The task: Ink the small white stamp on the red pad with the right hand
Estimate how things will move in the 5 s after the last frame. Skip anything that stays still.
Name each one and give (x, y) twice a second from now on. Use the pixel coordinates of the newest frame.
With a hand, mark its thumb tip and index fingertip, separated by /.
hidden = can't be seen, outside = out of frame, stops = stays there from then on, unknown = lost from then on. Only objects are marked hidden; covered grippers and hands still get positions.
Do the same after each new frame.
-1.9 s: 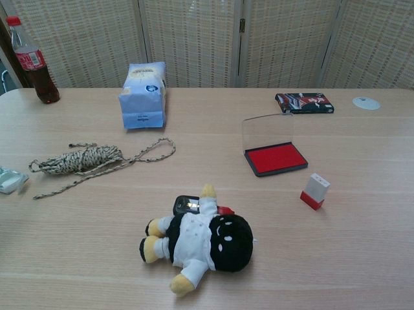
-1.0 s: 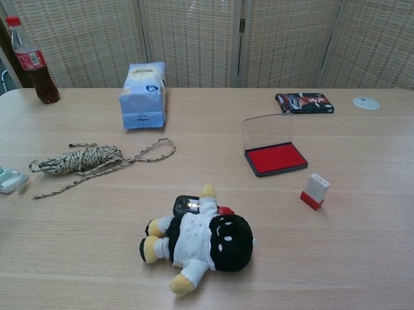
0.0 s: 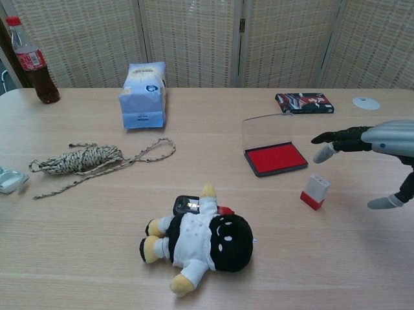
small white stamp with red base: (315, 192) (315, 192) (315, 192) (315, 192) (315, 192) (316, 193) (312, 189) (314, 166) (312, 160) (301, 161) (289, 151)
five-fingered robot hand: (369, 205)/(315, 161) (350, 195)/(305, 158) (340, 194)/(299, 163) (336, 195)/(300, 170) (332, 193)/(303, 172) (327, 195)/(310, 180) (321, 191)/(308, 176) (321, 167)/(309, 153) (318, 161)/(308, 147) (308, 162)/(299, 148) (294, 151)/(286, 138)

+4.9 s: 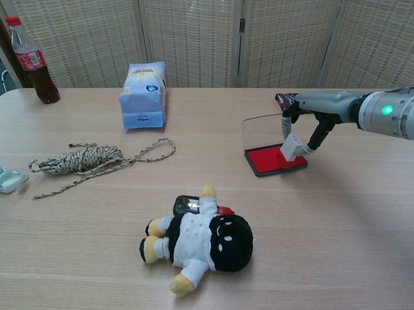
small white stamp with red base: (290, 152) (284, 146) (282, 150) (281, 152) (279, 153) (278, 149) (298, 160) (315, 179) (319, 189) (320, 190) (320, 192)
five-fingered robot hand: (295, 152)/(287, 139) (288, 147)/(280, 134) (286, 151)/(278, 138) (284, 153)/(276, 140) (281, 154)/(274, 142) (282, 150)/(275, 137) (303, 162)/(294, 148) (320, 181)/(310, 166) (324, 191)/(315, 176) (326, 191)/(317, 177) (333, 197)/(300, 162)

